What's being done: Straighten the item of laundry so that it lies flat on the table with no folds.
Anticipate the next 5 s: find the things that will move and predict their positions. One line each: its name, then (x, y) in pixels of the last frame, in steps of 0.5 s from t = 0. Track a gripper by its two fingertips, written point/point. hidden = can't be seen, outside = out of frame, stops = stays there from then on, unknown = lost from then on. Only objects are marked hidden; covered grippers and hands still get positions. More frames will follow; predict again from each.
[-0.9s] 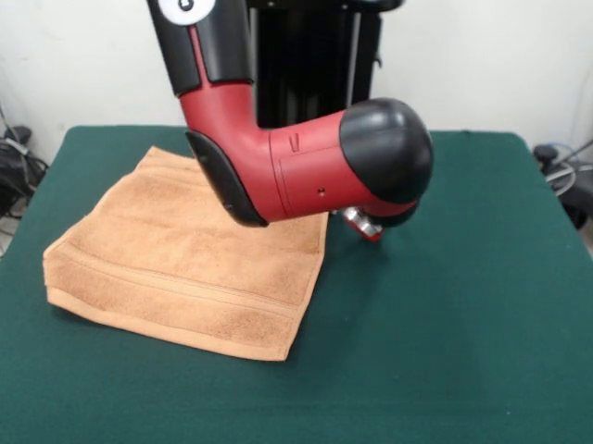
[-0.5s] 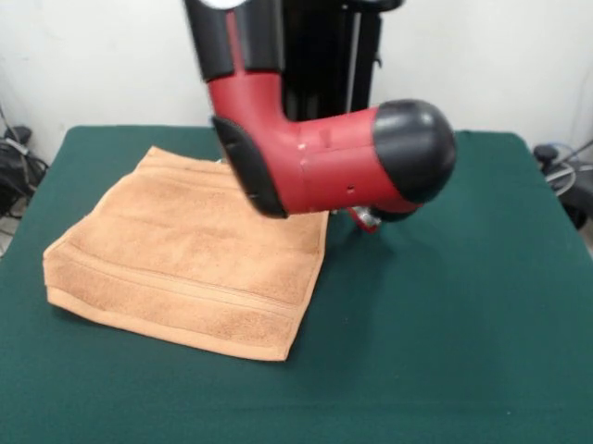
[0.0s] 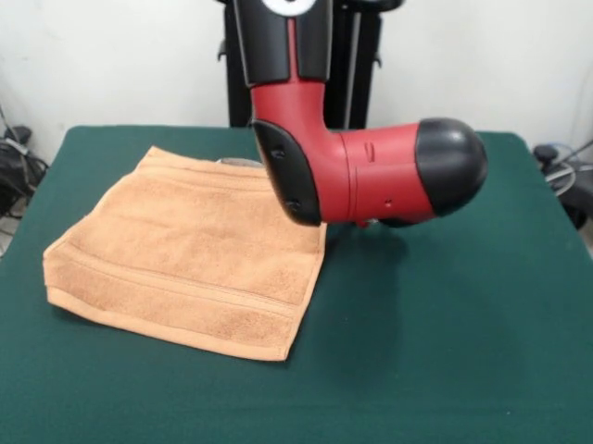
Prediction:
gripper: (385, 208)/(359, 217) (384, 211)/(358, 217) (384, 211)/(357, 217) (375, 217)/(348, 223) (366, 220)/(339, 225) (356, 220)/(329, 224) (354, 226)/(326, 230) (352, 230)/(324, 234) (346, 234)/(318, 238) stops

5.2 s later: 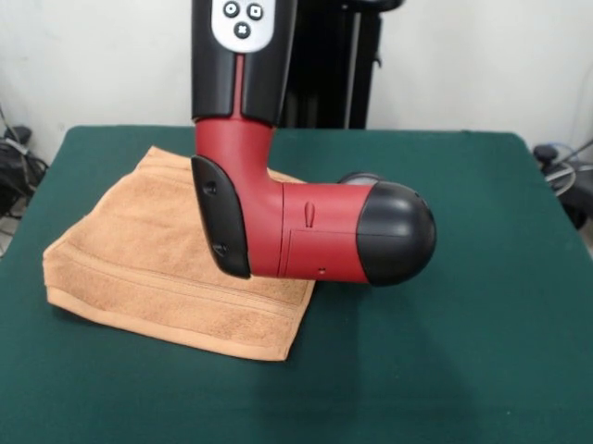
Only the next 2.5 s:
gripper: (346, 235)/(318, 239) (346, 235)/(318, 238) (350, 235)/(322, 238) (345, 236)/(317, 239) (342, 235)/(314, 237) (350, 224)/(321, 227)

